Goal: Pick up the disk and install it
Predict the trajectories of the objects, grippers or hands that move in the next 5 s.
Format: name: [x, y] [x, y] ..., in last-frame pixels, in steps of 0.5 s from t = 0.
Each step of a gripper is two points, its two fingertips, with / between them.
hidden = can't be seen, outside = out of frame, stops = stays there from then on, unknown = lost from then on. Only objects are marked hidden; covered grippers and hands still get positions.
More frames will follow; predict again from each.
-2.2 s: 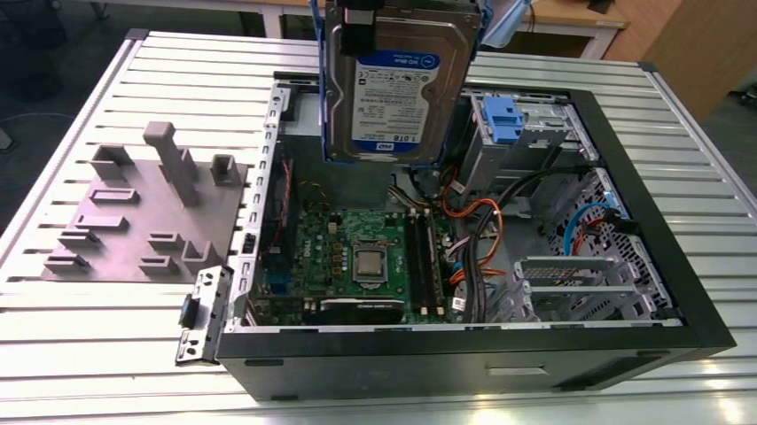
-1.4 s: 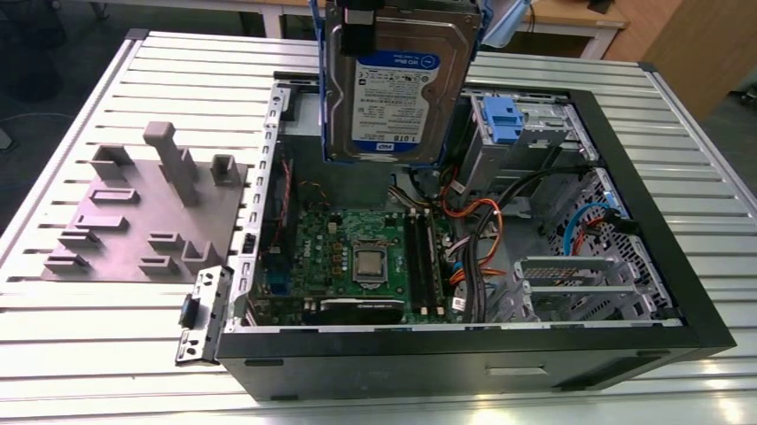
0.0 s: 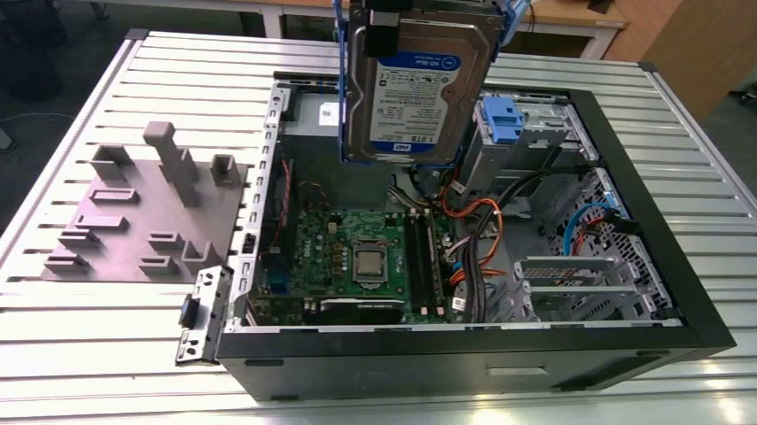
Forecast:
hard disk in blue caddy: [418, 83] [419, 83] [420, 84] [422, 85] [423, 86] [434, 88] [444, 88] [447, 90] [450, 93] [456, 96] [463, 100]
gripper: [380, 32]/[380, 52] [382, 32]/[383, 53] [382, 33]/[383, 54] [382, 34]/[383, 56] [384, 35]/[385, 57] [397, 36]/[399, 58] [409, 37]/[412, 58] [412, 38]/[415, 59] [413, 41]/[415, 63] [414, 46]/[417, 69] [417, 52]/[420, 75]

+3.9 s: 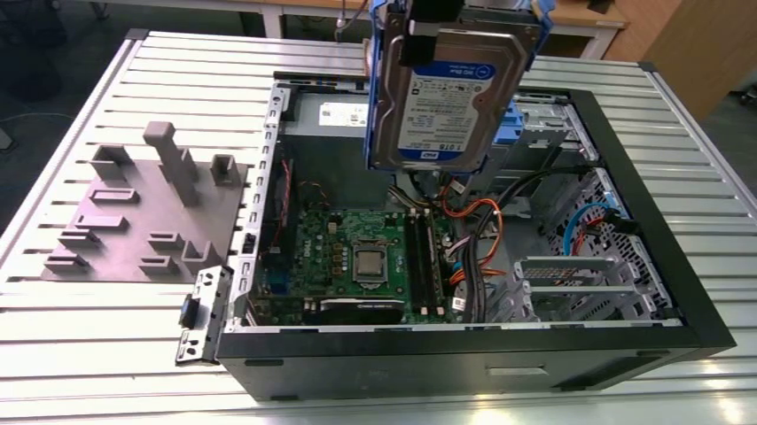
hard disk in blue caddy: [448, 92] [455, 96] [461, 99] [468, 103] [474, 107] [477, 108] [479, 108] [481, 109] [482, 109] [483, 112] [485, 116]
gripper: [412, 40]/[415, 61] [414, 45]/[416, 67] [416, 51]/[419, 74] [425, 54]/[429, 77] [437, 56]/[442, 79] [443, 57]/[448, 80] [445, 57]/[450, 80] [445, 57]/[450, 80] [445, 57]/[450, 81] [447, 63]/[452, 87] [447, 64]/[452, 88]

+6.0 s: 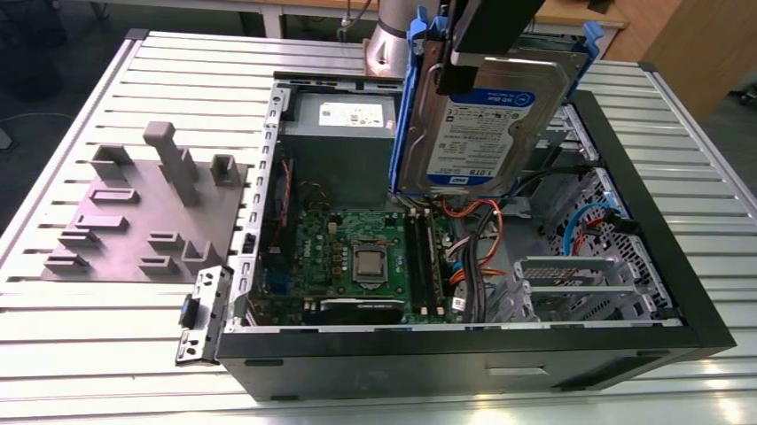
hard disk in blue caddy: [485, 116] [493, 121] [501, 127] [509, 133] [517, 138] [533, 143] [548, 147] [560, 155] [564, 168] [572, 179] [582, 188]
gripper: [447, 64]/[452, 89] [447, 65]/[452, 89] [465, 66]/[471, 90] [474, 74]/[481, 99] [479, 88]/[486, 115] [495, 95]/[503, 121] [519, 100]/[529, 126] [530, 106]/[540, 132] [534, 119]/[545, 147] [541, 133]/[552, 161] [553, 147]/[565, 176]

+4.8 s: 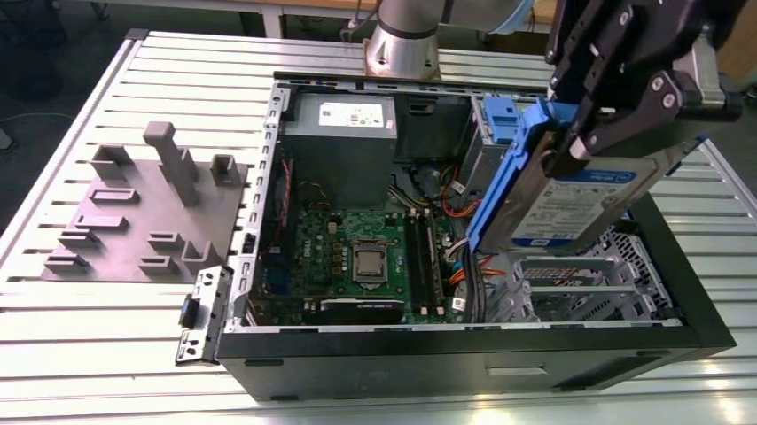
hard disk in blue caddy: [576, 185] [592, 192] [607, 199] [622, 205] [629, 210] [634, 215] [632, 220] [629, 223] [627, 226] [624, 229] [621, 232]
gripper: [548, 141]/[559, 170] [565, 153]/[577, 183] [589, 160]/[602, 189] [603, 164]/[618, 193] [612, 168]/[627, 197] [617, 174]/[632, 203] [616, 180]/[630, 209] [614, 184]/[628, 213] [611, 188]/[624, 217] [608, 192]/[622, 221] [605, 197]/[618, 226]

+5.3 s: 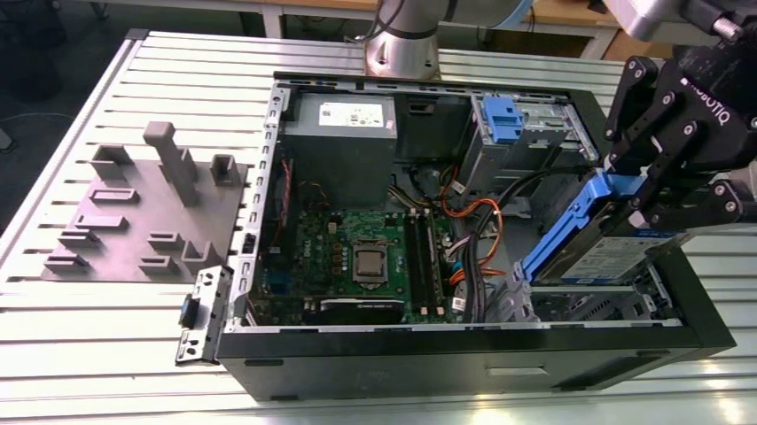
hard disk in blue caddy: [620, 234] [615, 237] [613, 239] [599, 253] [567, 283] [561, 289] stops
gripper: [602, 201]/[615, 230] [598, 206]/[611, 234] [598, 207]/[611, 235] [598, 205]/[612, 238] [592, 209]/[608, 245] [589, 222]/[599, 246] [587, 237]/[589, 242] [583, 245]/[583, 245] [577, 250]/[578, 251] [572, 256]/[573, 256] [567, 261]/[567, 261]

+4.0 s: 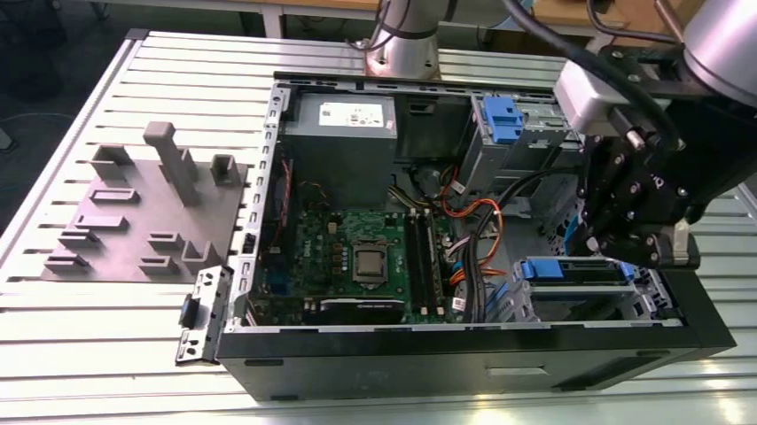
gripper: [577, 250]/[578, 251] [572, 256]/[573, 256] [567, 261]/[567, 261] [564, 263]/[564, 264] [563, 264]/[563, 265] [563, 264]/[563, 265] [568, 264]/[569, 265] [578, 264]/[579, 265] [580, 264]/[580, 265] [587, 264]/[587, 265] [600, 264]/[601, 264]

